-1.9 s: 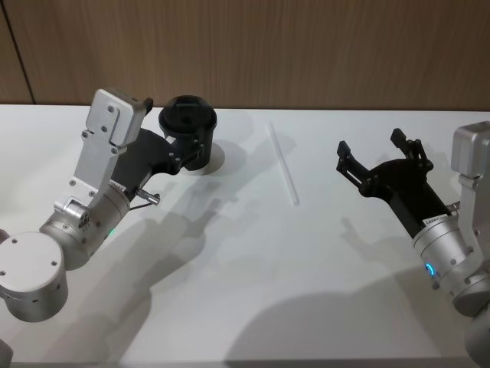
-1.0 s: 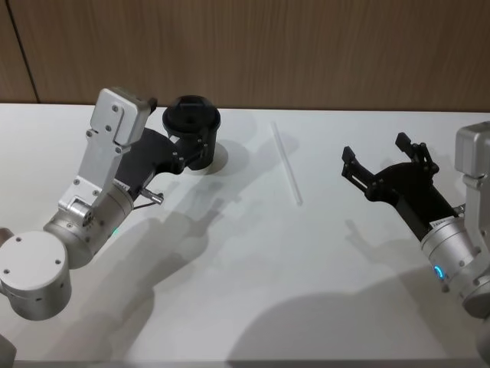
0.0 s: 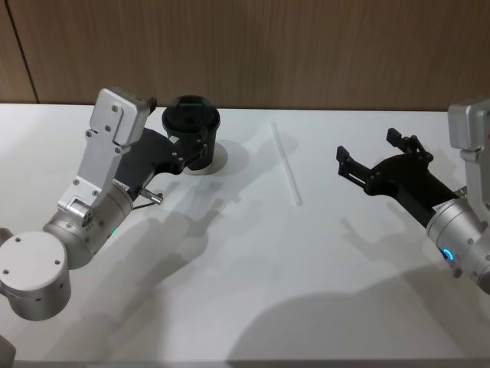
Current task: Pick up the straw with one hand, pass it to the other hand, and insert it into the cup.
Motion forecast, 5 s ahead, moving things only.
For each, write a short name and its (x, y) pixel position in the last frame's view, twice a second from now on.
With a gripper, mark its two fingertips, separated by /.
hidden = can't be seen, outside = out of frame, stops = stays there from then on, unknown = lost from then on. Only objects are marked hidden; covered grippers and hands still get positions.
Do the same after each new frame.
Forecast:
right gripper: (341, 150)/(391, 132) (322, 155)/(371, 140) (302, 160)/(350, 144) (288, 164)/(336, 147) (280, 166)/(327, 151) (276, 171)/(322, 157) (274, 175)/(319, 162) (272, 180)/(317, 167) (271, 184)/(315, 172) (270, 187)/(314, 175) (270, 190)/(313, 178)

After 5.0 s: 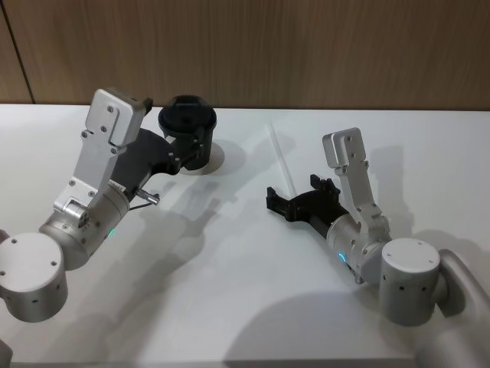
translucent white straw: (284, 163) (284, 163) (284, 163) (284, 163) (281, 163) (277, 162) (275, 162) (279, 156) (285, 146) (291, 136) (293, 115)
right gripper: (270, 190)/(313, 178) (274, 188)/(309, 178) (281, 186)/(302, 180) (285, 185)/(300, 181) (288, 185)/(298, 182) (290, 185)/(297, 183) (291, 185)/(296, 183) (296, 180)/(301, 179) (303, 173)/(309, 171) (311, 165)/(316, 163) (315, 150)/(321, 147)

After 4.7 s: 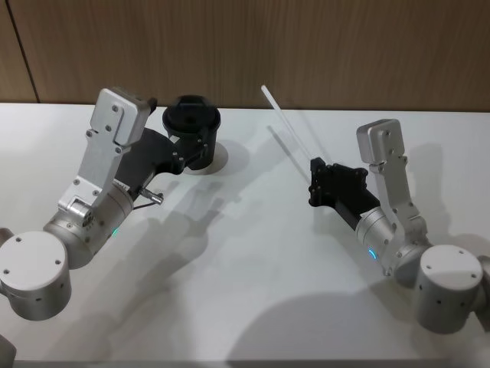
translucent white straw: (294, 132) (292, 103) (291, 74) (291, 61) (293, 58) stops
left gripper: (153, 100)/(204, 131) (153, 100)/(204, 131) (152, 100)/(204, 131) (151, 99)/(203, 130) (150, 98)/(201, 127) (148, 96)/(200, 125) (150, 78)/(202, 97) (161, 67)/(207, 74) (196, 57)/(231, 57) (232, 46)/(254, 40) (259, 38)/(274, 28)
right gripper: (314, 162)/(319, 160) (316, 141)/(322, 138) (319, 121)/(325, 116) (320, 109)/(326, 103) (320, 102)/(326, 96) (320, 96)/(326, 90) stops

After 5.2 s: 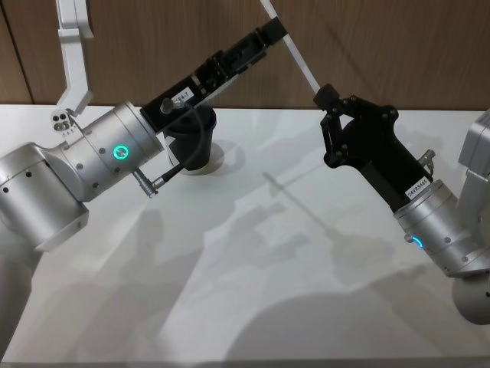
left gripper: (265, 36)/(281, 27) (274, 29)/(290, 18) (283, 28)/(301, 18) (289, 31)/(308, 19) (290, 29)/(310, 17) (291, 29)/(309, 18) (291, 30)/(303, 22) (291, 31)/(296, 28) stops
right gripper: (320, 95)/(326, 89) (320, 95)/(326, 89) (320, 95)/(326, 89) (320, 95)/(326, 89) (320, 95)/(326, 89) (320, 95)/(326, 89) (320, 95)/(326, 89) (320, 95)/(326, 89) (314, 96)/(330, 84) (305, 98)/(334, 78) (295, 107)/(345, 72)

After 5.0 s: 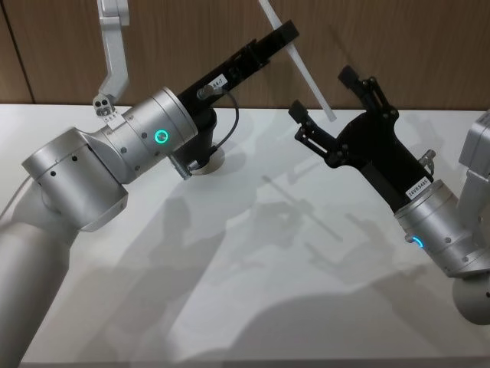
translucent white straw: (295, 54) (279, 50) (252, 44) (217, 41) (185, 41) (181, 39) (187, 40) (194, 45) (200, 51) (203, 56) (205, 59)
left gripper: (291, 31)/(294, 29) (276, 26)/(279, 27) (248, 16)/(252, 19) (215, 14)/(219, 16) (186, 24)/(191, 25) (182, 24)/(188, 26) (188, 29)/(195, 31) (194, 40)/(201, 42) (198, 51)/(205, 53) (200, 58)/(207, 60) (202, 61)/(209, 64)

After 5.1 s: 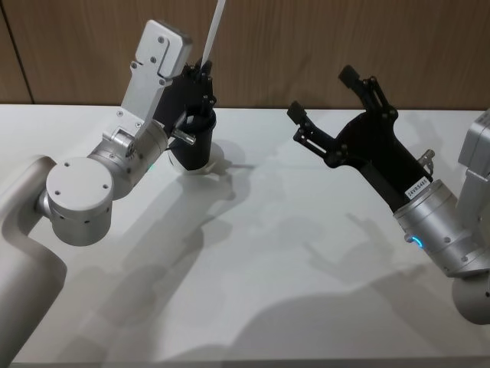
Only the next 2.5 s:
translucent white straw: (205, 60) (207, 63) (195, 113) stops
left gripper: (202, 61)/(209, 64) (201, 58)/(214, 65) (191, 52)/(226, 70) (184, 49)/(234, 75) stops

